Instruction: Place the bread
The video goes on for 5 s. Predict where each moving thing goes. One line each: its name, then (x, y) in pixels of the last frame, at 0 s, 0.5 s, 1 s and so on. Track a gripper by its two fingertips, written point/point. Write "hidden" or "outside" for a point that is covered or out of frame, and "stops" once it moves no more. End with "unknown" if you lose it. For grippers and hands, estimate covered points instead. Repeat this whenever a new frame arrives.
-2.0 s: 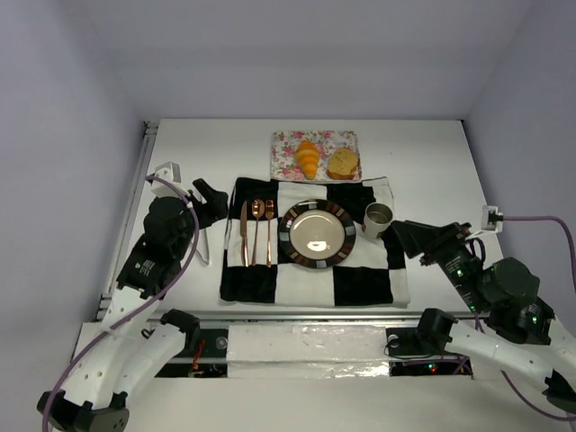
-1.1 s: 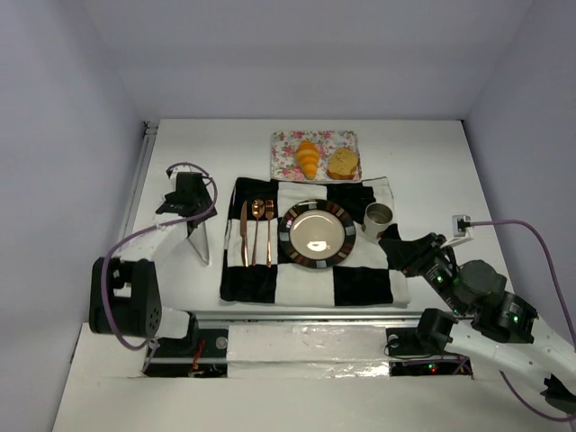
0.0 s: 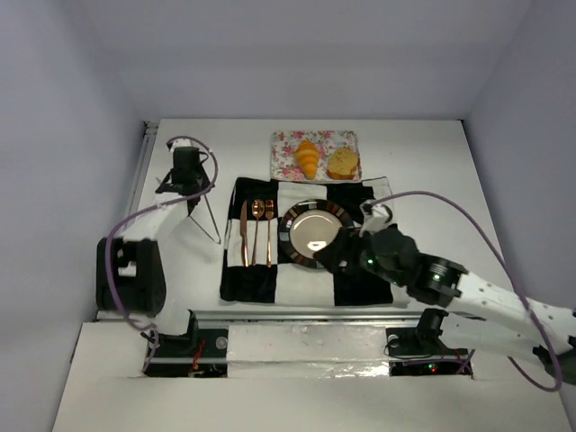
metal tongs: (193, 202) (225, 187) (243, 201) (251, 208) (255, 210) (261, 203) (292, 186) (328, 175) (325, 176) (322, 179) (328, 187)
robot's left gripper: (202, 182)/(203, 182) (233, 168)/(234, 168) (247, 180)/(247, 181) (255, 188)/(255, 188) (258, 194)/(256, 193) (258, 196)/(255, 205) (252, 195)/(259, 209) (240, 214)/(258, 225) (242, 223)/(261, 235) stops
robot's right gripper: (314, 252)/(332, 250) (250, 233)/(269, 228) (231, 236)/(245, 232) (228, 241)/(234, 240) (234, 239)/(238, 240) (245, 231)/(247, 232) (270, 209)/(275, 211) (311, 199)/(322, 201) (318, 200)/(331, 200) (317, 204)/(330, 204) (322, 199)/(327, 199)

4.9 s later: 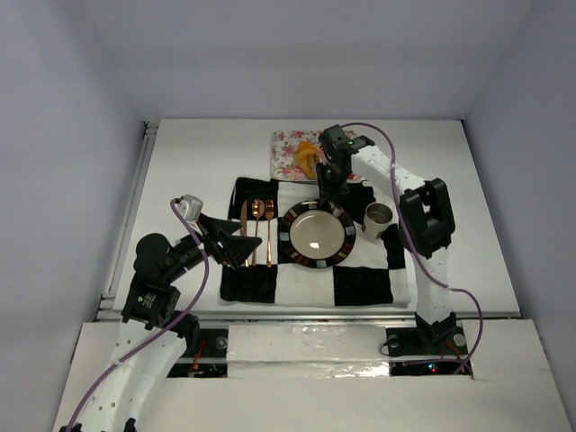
metal tongs: (323, 179) (340, 209) (336, 264) (330, 251) (333, 225) (351, 191) (358, 188) (359, 188) (359, 184) (363, 208) (364, 247)
croissant: (308, 158) (316, 173) (305, 231) stops
bread slice: (343, 164) (343, 164) (343, 164) (343, 164) (343, 164) (343, 164) (343, 164) (343, 164) (344, 164) (343, 186) (336, 218)
robot's right gripper: (320, 203)/(326, 203) (332, 231)/(338, 231) (328, 289)/(333, 289) (317, 282)/(331, 282) (321, 231)/(333, 232) (341, 201)/(352, 204) (347, 207)/(356, 211) (344, 206)/(354, 211) (343, 202)/(346, 203) (349, 226)/(351, 228) (352, 270)/(354, 271)

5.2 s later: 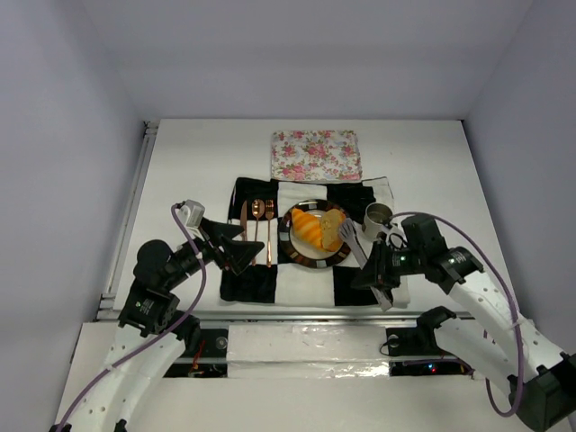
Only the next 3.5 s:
metal tongs: (364, 261) (365, 250) (369, 199) (394, 186) (420, 173) stops
robot's left gripper: (243, 227)/(263, 242) (244, 227)/(264, 241) (244, 227)/(264, 241) (241, 227)/(261, 243) (241, 227)/(260, 244) (241, 226)/(261, 243) (240, 226)/(260, 241) (232, 222)/(255, 234)
robot's right gripper: (351, 285)/(353, 286) (351, 273)/(361, 277) (354, 223)/(362, 226) (408, 184)/(416, 188) (417, 193)/(430, 196) (413, 192)/(433, 197) (416, 164)/(436, 173) (401, 182)/(401, 182)

